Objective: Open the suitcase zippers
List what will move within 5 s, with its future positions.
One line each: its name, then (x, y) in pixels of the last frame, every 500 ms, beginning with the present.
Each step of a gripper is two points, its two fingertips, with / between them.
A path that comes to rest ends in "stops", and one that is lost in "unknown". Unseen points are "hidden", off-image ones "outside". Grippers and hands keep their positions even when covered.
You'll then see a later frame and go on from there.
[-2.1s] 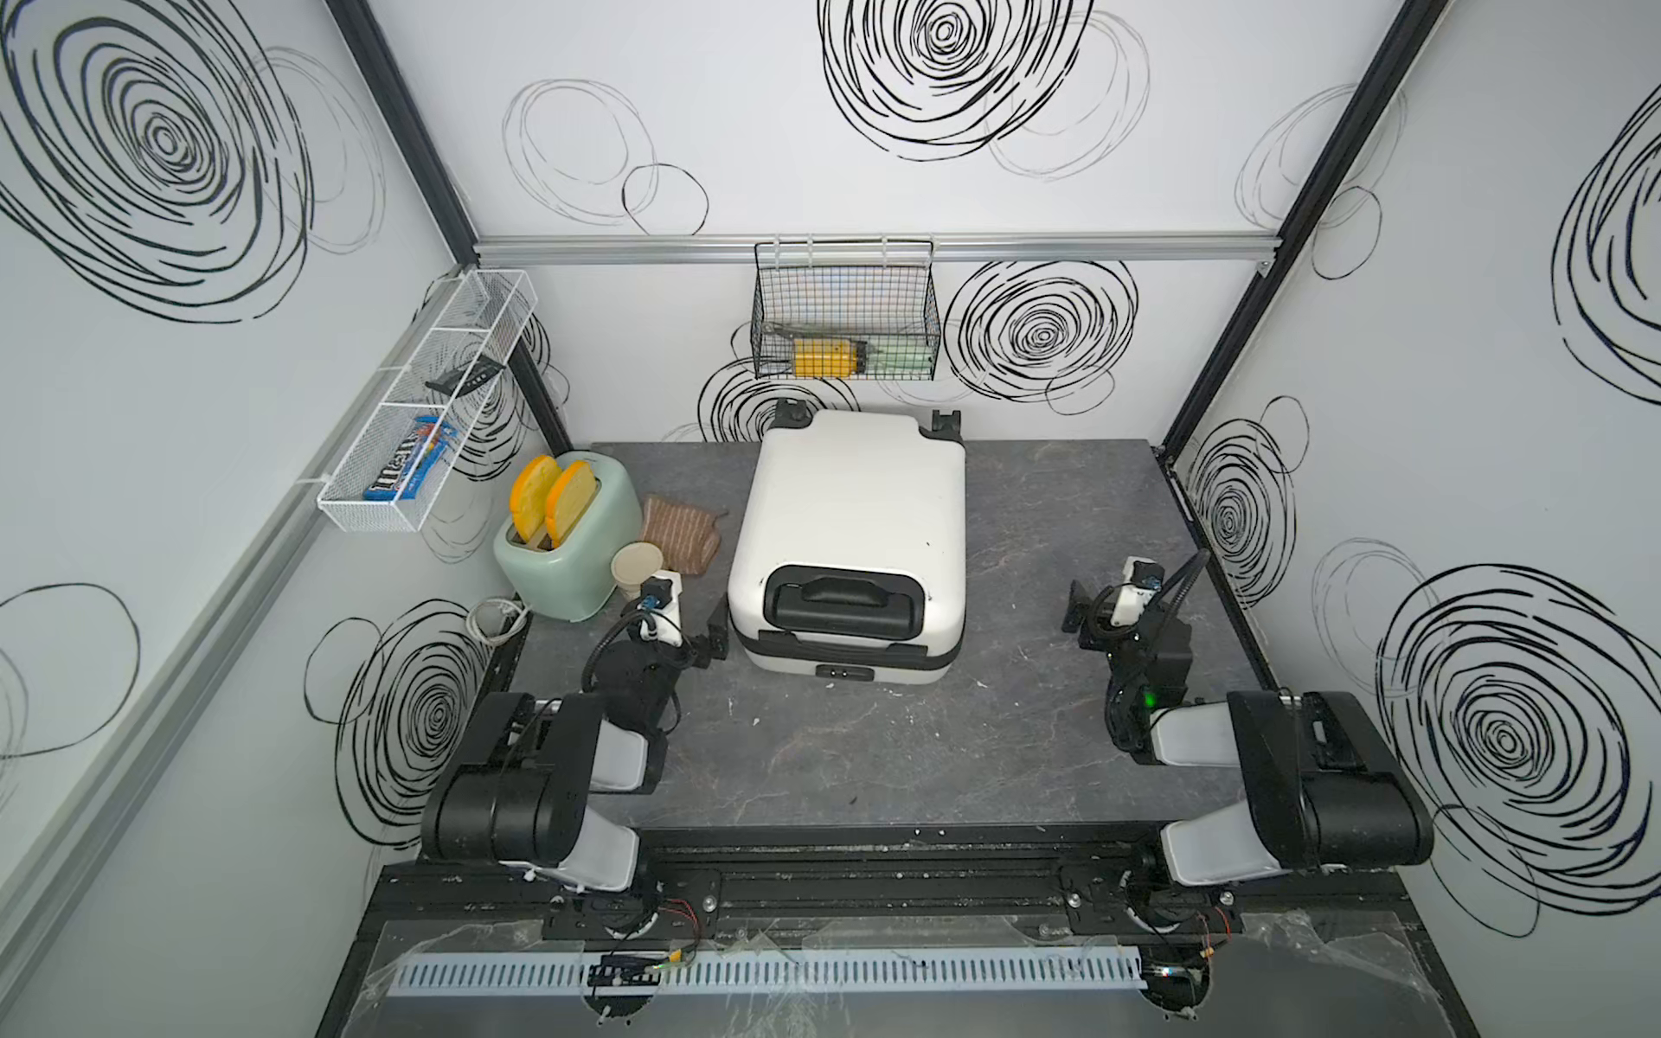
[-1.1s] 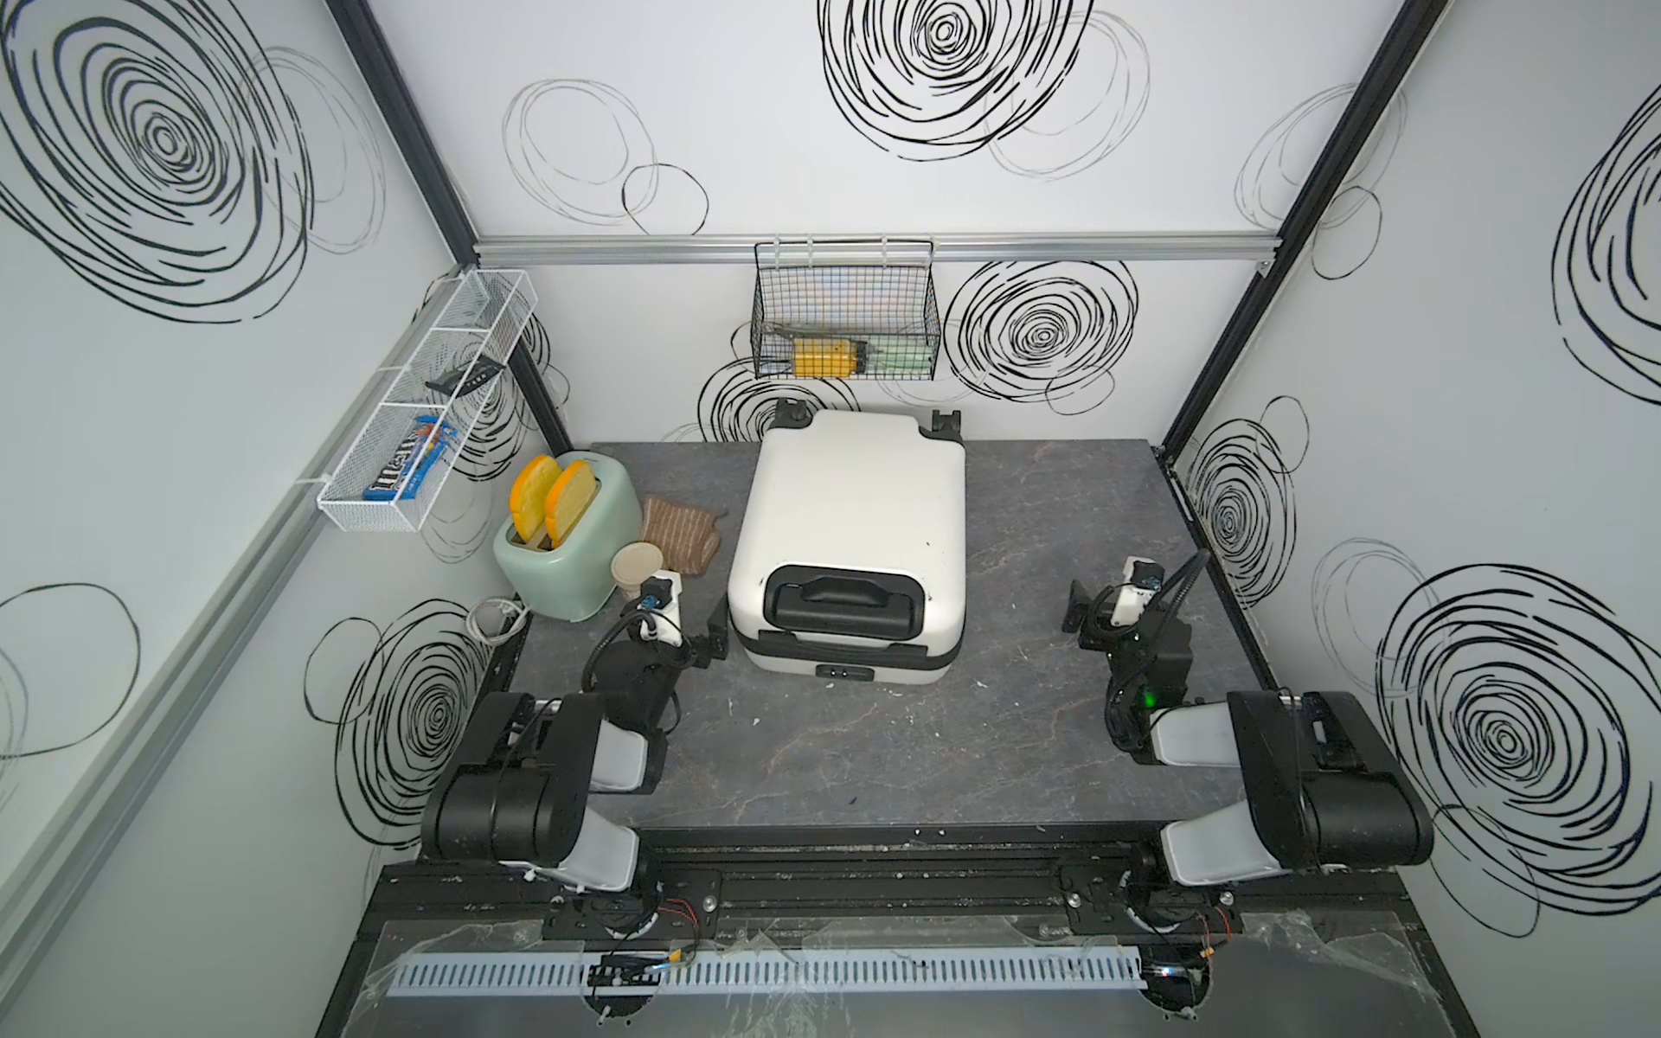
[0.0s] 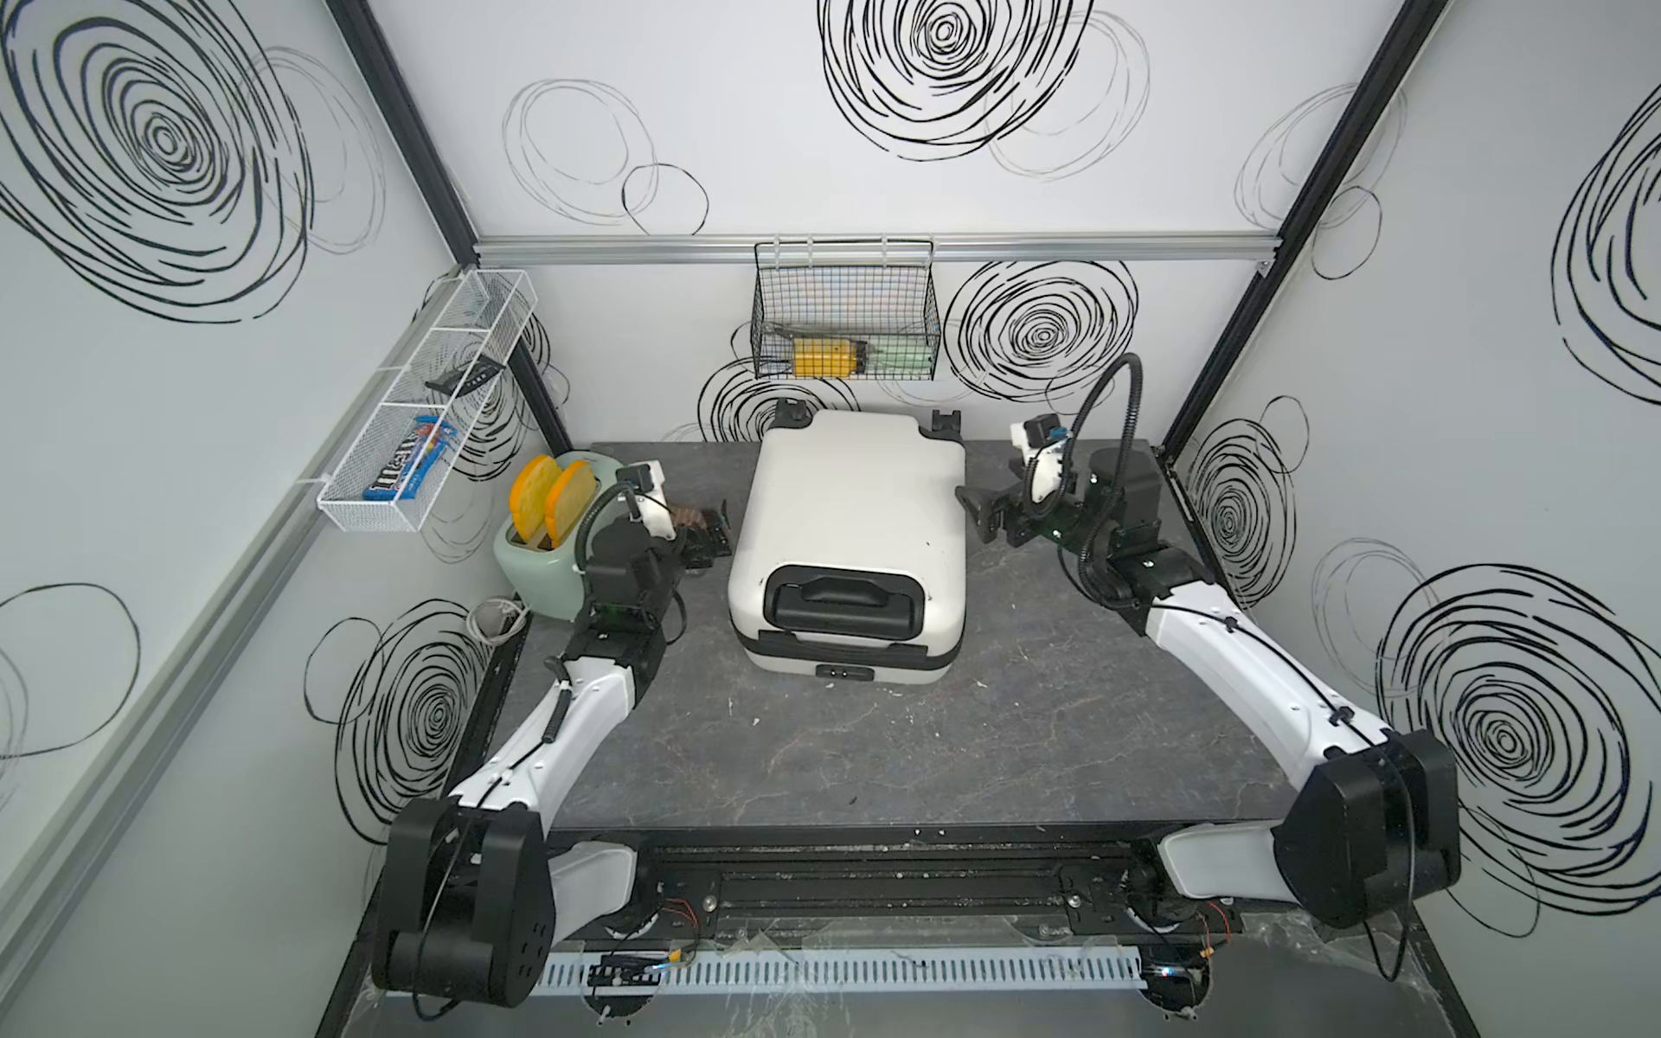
white hard-shell suitcase: (849, 545) (849, 545) (849, 545) (849, 545) (884, 540) (983, 548) (997, 565) (989, 575) stops
robot's left gripper: (659, 503)/(722, 495) (695, 563)/(749, 560) (690, 591)/(743, 588) (693, 592)/(739, 591) (733, 575)/(772, 588) (789, 623)/(813, 661) (849, 671)/(860, 710) (863, 671)/(871, 696) stops
robot's right gripper: (957, 491)/(1008, 465) (832, 588)/(860, 521) (814, 640)/(826, 583) (818, 627)/(825, 598) (849, 616)/(852, 597) (963, 612)/(967, 593) (981, 654)/(978, 633) stops

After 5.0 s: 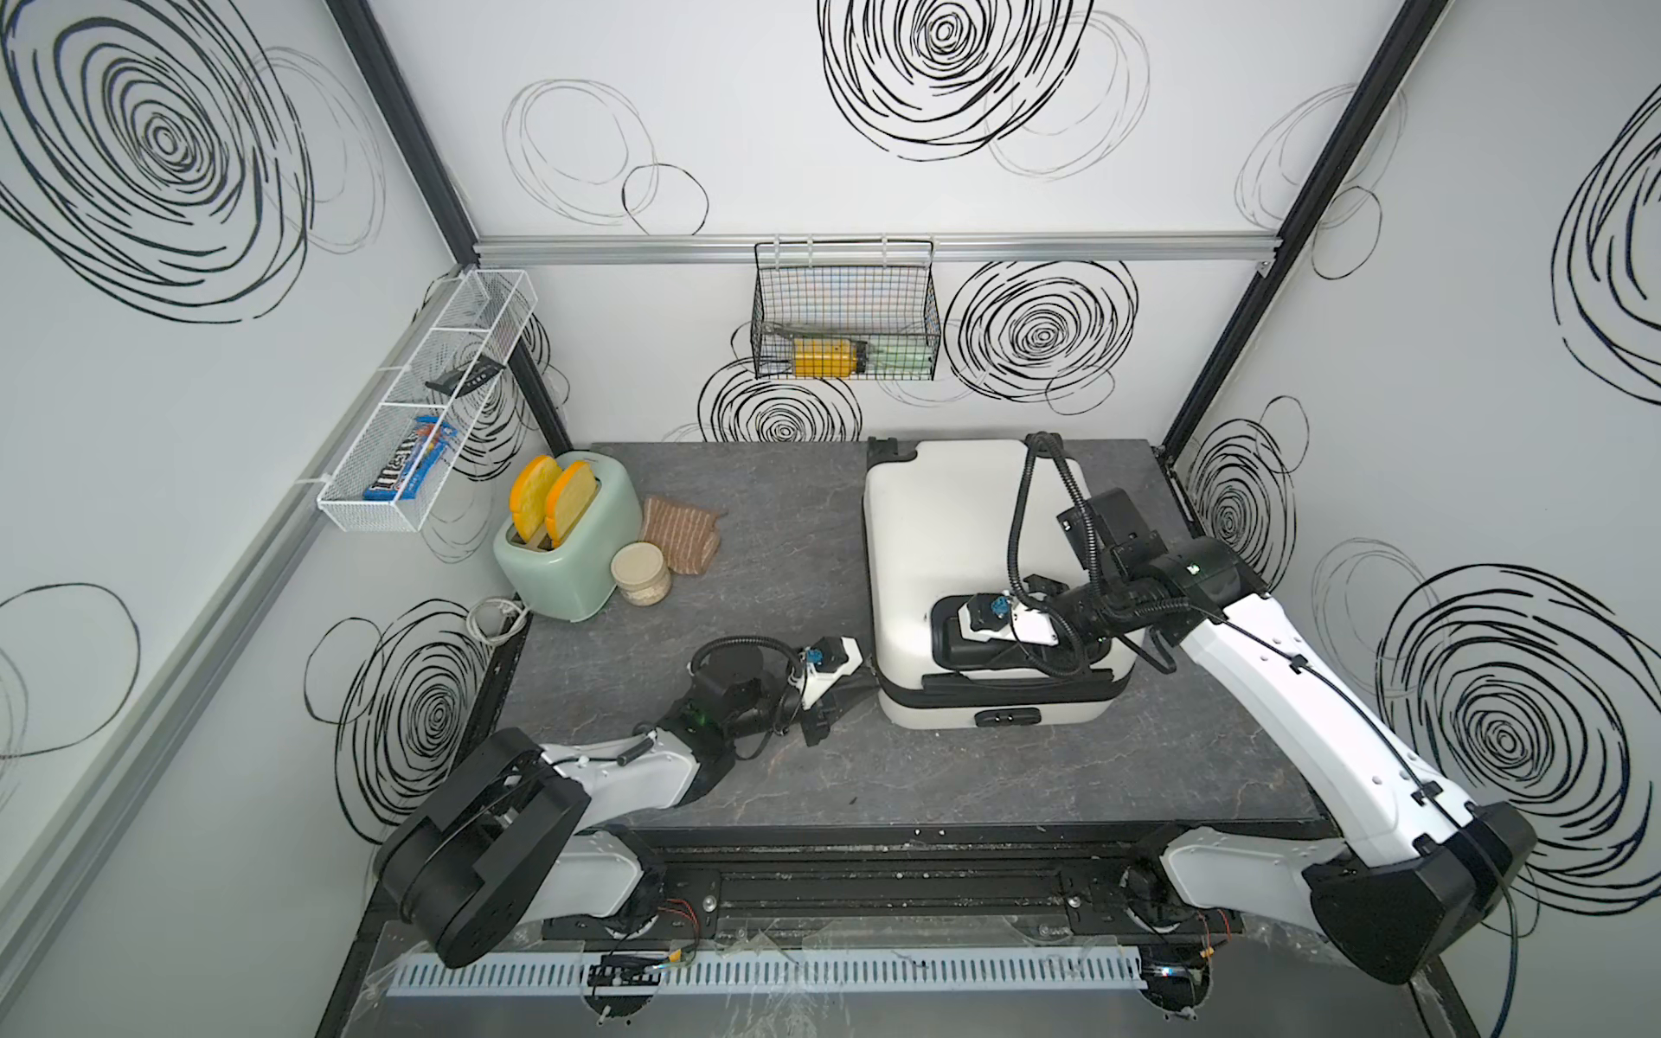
white hard-shell suitcase: (991, 581) (991, 583) (991, 584) (986, 580) (970, 577) (952, 578) (948, 566) (954, 565) (937, 560) (917, 558) (921, 558)
robot's left gripper: (873, 671)/(879, 688) (871, 669)/(877, 685) (876, 679)/(877, 682) (869, 677)/(869, 679) (868, 673)/(868, 675) (900, 684)/(900, 686) (932, 734)/(933, 737) (897, 719)/(905, 735) (854, 657)/(882, 695) (850, 628)/(870, 680) (902, 608)/(903, 661)
robot's right gripper: (988, 664)/(983, 640) (990, 668)/(986, 645) (990, 667)/(986, 644) (969, 651)/(970, 628) (920, 630)/(926, 610) (858, 589)/(872, 578) (835, 577)/(850, 572) (841, 576)/(854, 570) (859, 620)/(863, 604) (899, 596)/(912, 550) (978, 603)/(1009, 565)

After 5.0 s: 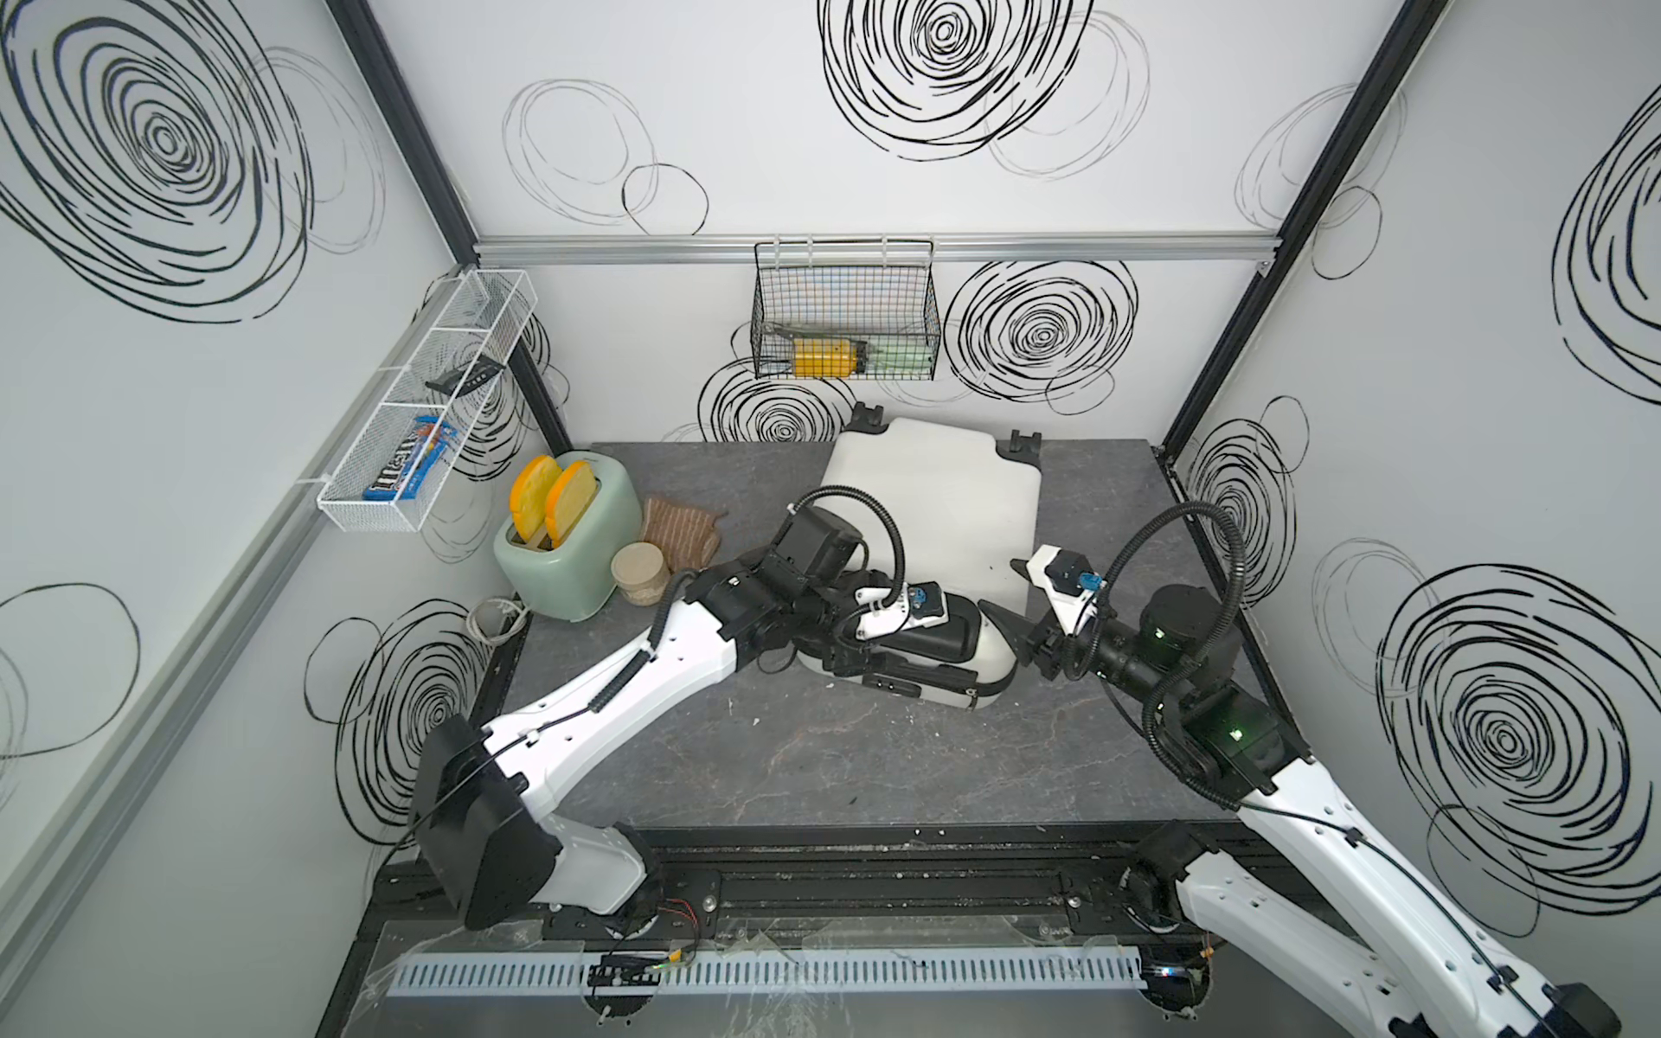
white hard-shell suitcase: (921, 558) (921, 558) (920, 558) (899, 562) (867, 568) (842, 574) stops
robot's left gripper: (902, 608)/(903, 661) (921, 614)/(918, 656) (917, 622)/(913, 651) (910, 632)/(907, 657) (869, 652)/(870, 676) (870, 639)/(874, 661) (875, 640)/(879, 662) (879, 633)/(884, 655) stops
robot's right gripper: (978, 603)/(1010, 565) (1003, 611)/(1038, 578) (1012, 613)/(1048, 582) (1009, 626)/(1041, 595) (994, 648)/(1021, 619) (980, 674)/(1003, 646) (978, 681)/(999, 655) (972, 695)/(993, 669) (945, 726)/(962, 695) (949, 703)/(968, 682) (942, 693)/(962, 676)

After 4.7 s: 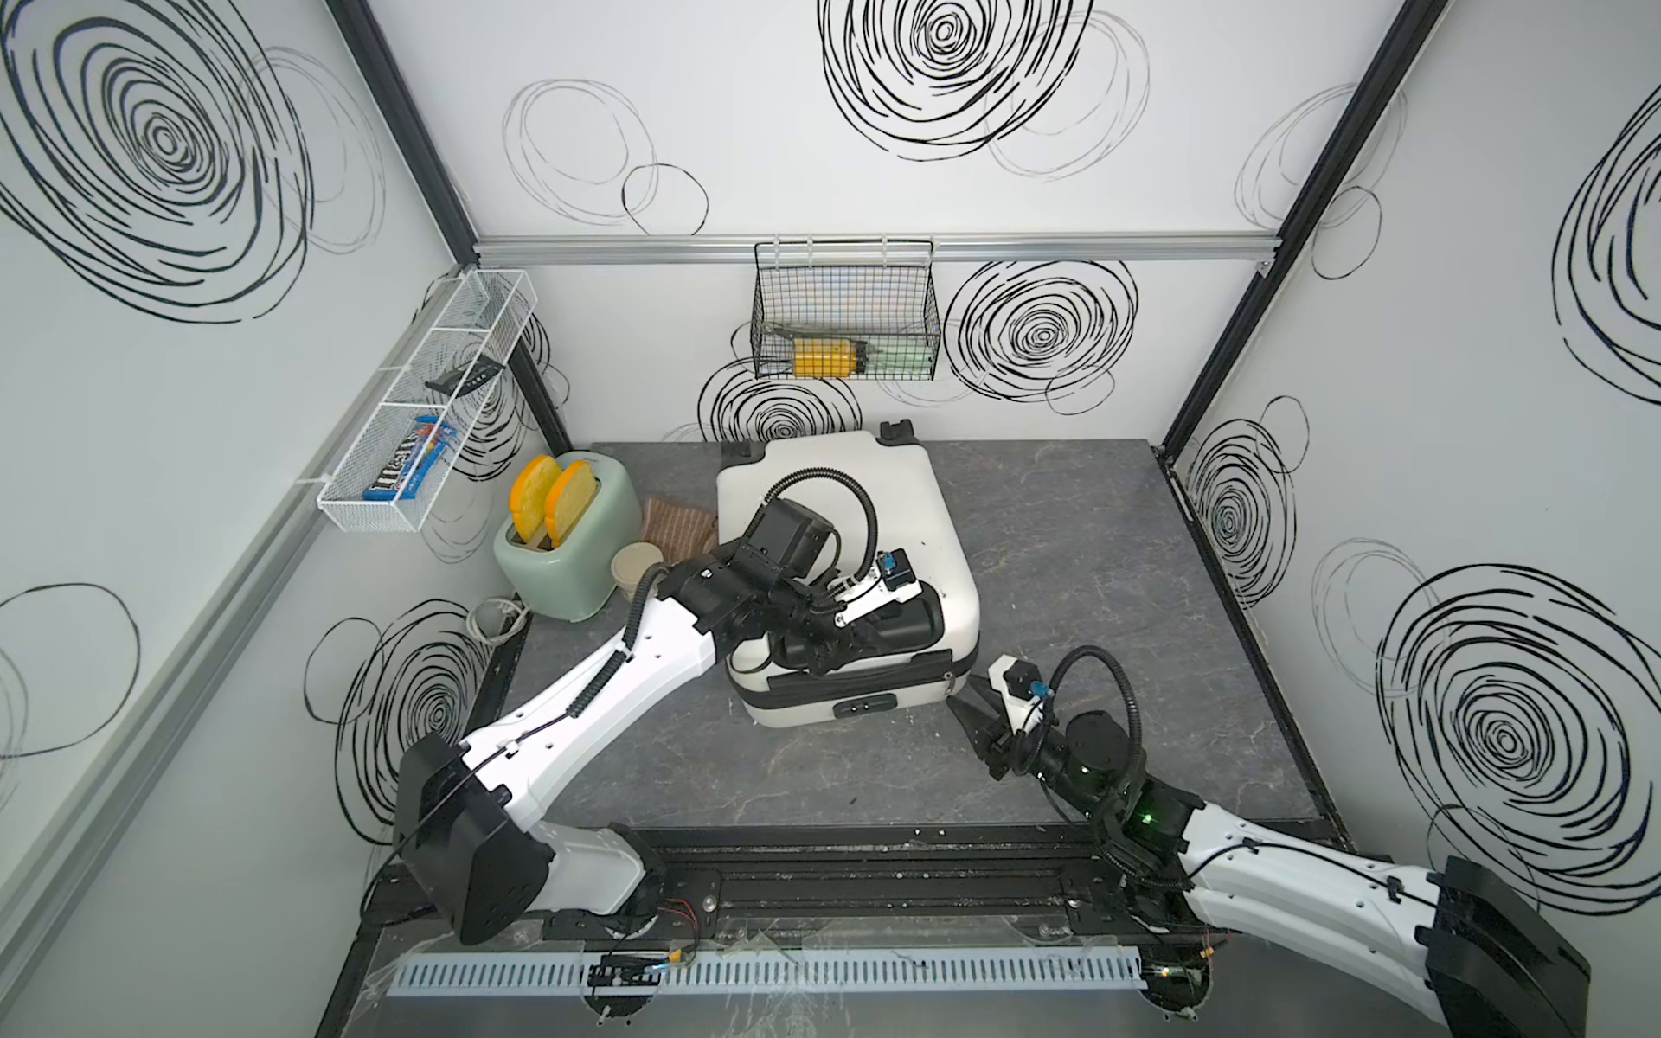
white hard-shell suitcase: (846, 576) (843, 575) (841, 573) (849, 591) (858, 609) (860, 623) (851, 626) (838, 629) (817, 629) stops
robot's left gripper: (882, 626)/(888, 647) (883, 622)/(890, 643) (886, 619)/(894, 639) (887, 618)/(894, 639) (879, 657)/(882, 680) (883, 700)/(879, 742) (781, 556)/(826, 598) (740, 547)/(790, 548) (815, 500)/(862, 510) (792, 501)/(847, 504) (689, 613)/(742, 576)
robot's right gripper: (947, 700)/(967, 681) (942, 685)/(958, 673) (956, 672)/(957, 671) (982, 659)/(983, 658) (985, 661)/(985, 660) (984, 646)/(984, 646) (982, 650)/(982, 650) (964, 662)/(964, 662) (928, 688)/(929, 687) stops

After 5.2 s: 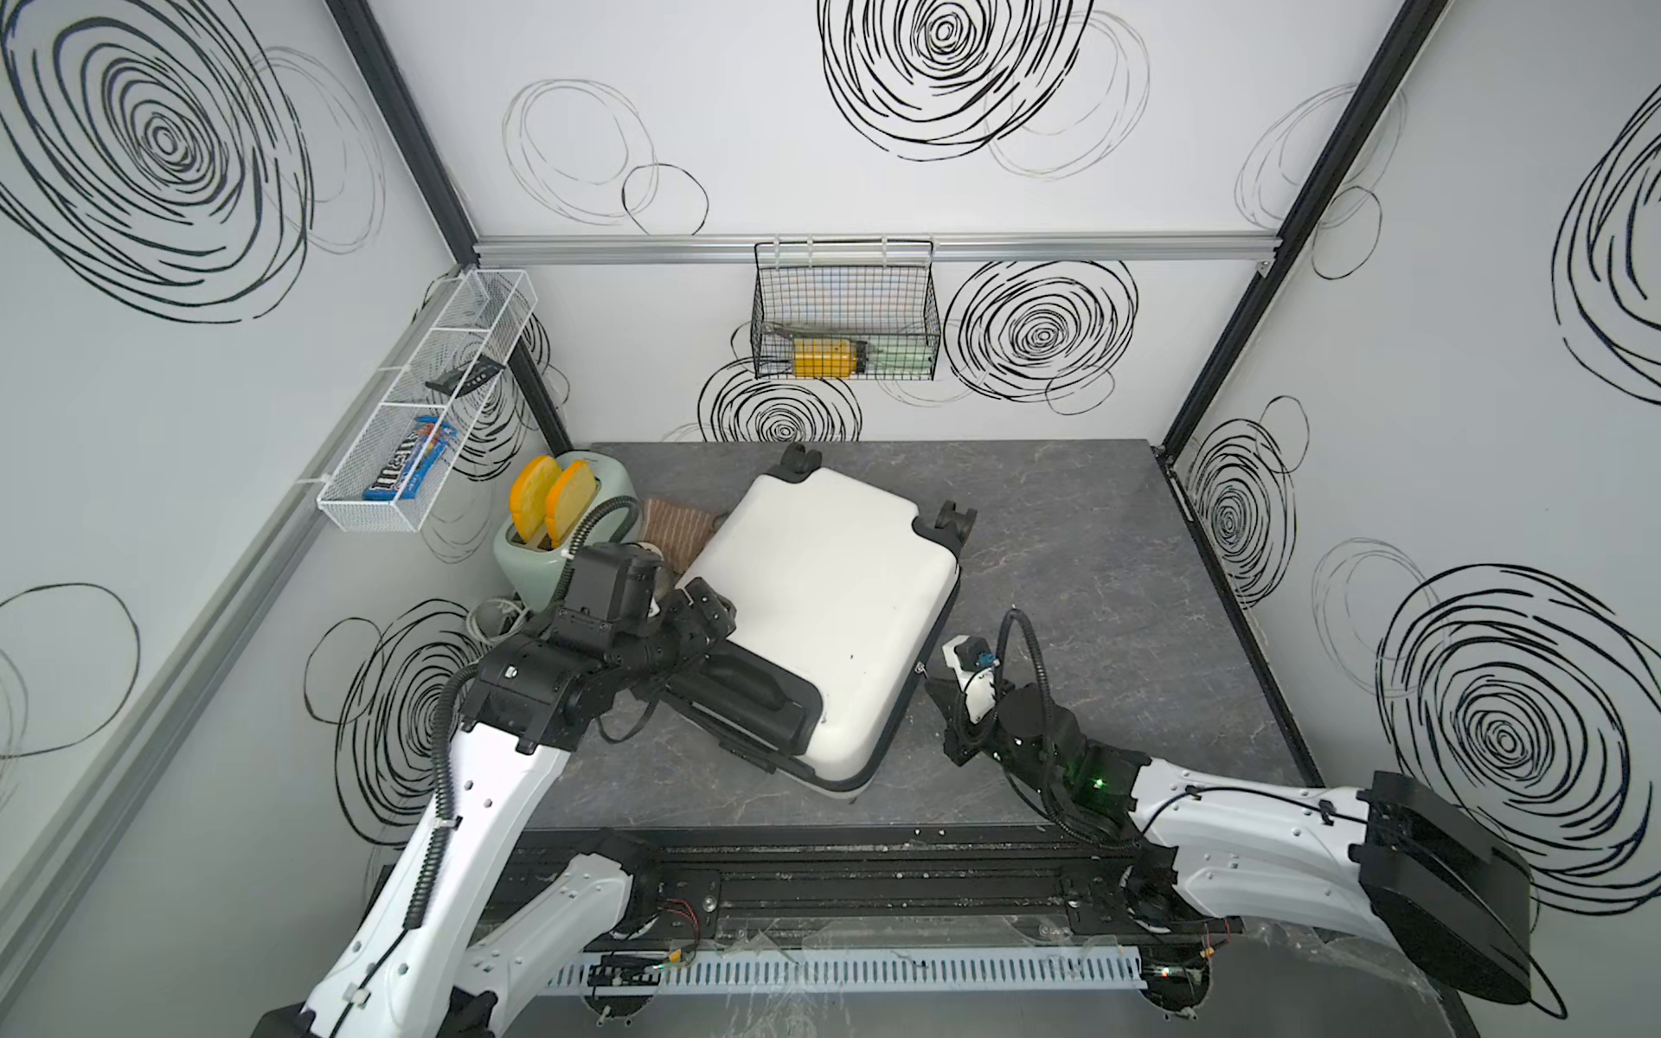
robot's left gripper: (678, 651)/(730, 607) (689, 715)/(733, 671) (695, 706)/(722, 676) (681, 695)/(705, 669) (673, 677)/(698, 657) (667, 607)/(698, 592) (675, 508)/(727, 499) (896, 518)/(933, 568) (1004, 582)/(1021, 652) (971, 582)/(984, 644) (980, 614)/(985, 650)
robot's right gripper: (926, 686)/(926, 686) (927, 683)/(928, 683) (932, 681)/(932, 681) (977, 642)/(977, 641) (1018, 612)/(1019, 612) (996, 614)/(998, 612) (979, 659)/(994, 647) (995, 670)/(1015, 653) stops

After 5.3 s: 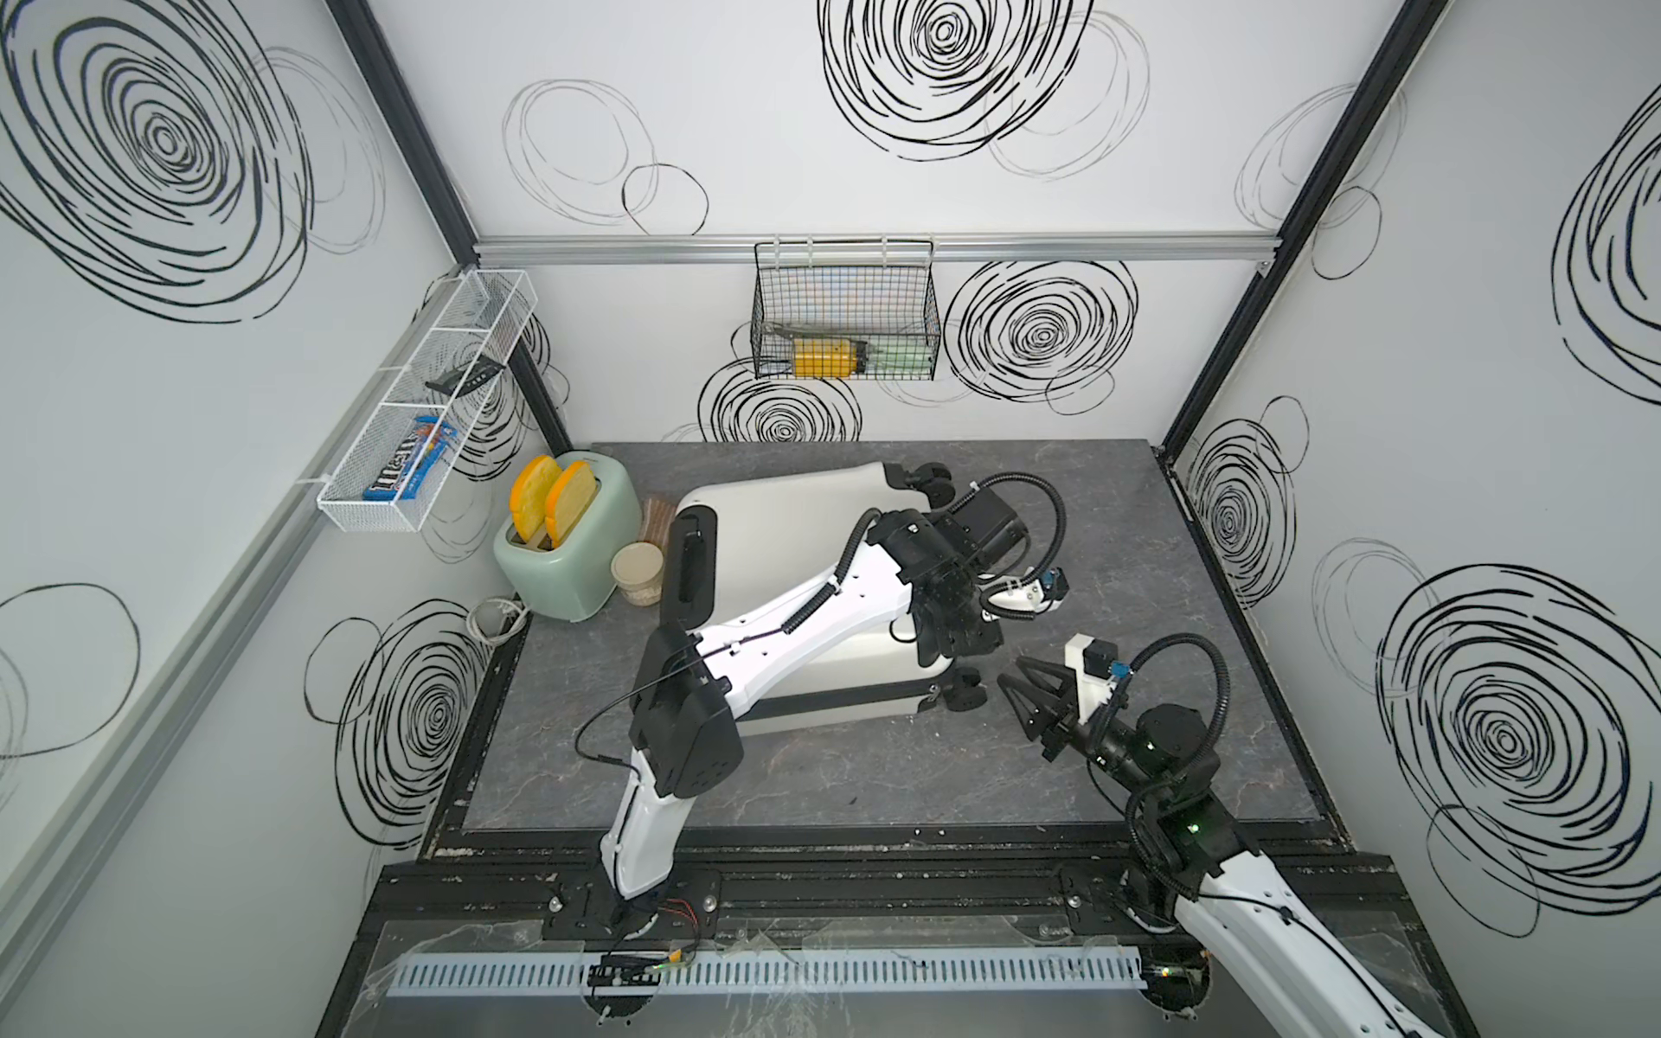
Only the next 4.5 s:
robot's left gripper: (983, 618)/(990, 649) (972, 576)/(983, 605) (978, 572)/(990, 600) stops
robot's right gripper: (996, 680)/(1014, 664) (957, 705)/(975, 678) (933, 693)/(953, 672) (940, 660)/(960, 646) (944, 650)/(953, 645) (966, 634)/(967, 634) (939, 666)/(961, 648) (937, 657)/(952, 646) (951, 647)/(951, 646) (974, 623)/(975, 622)

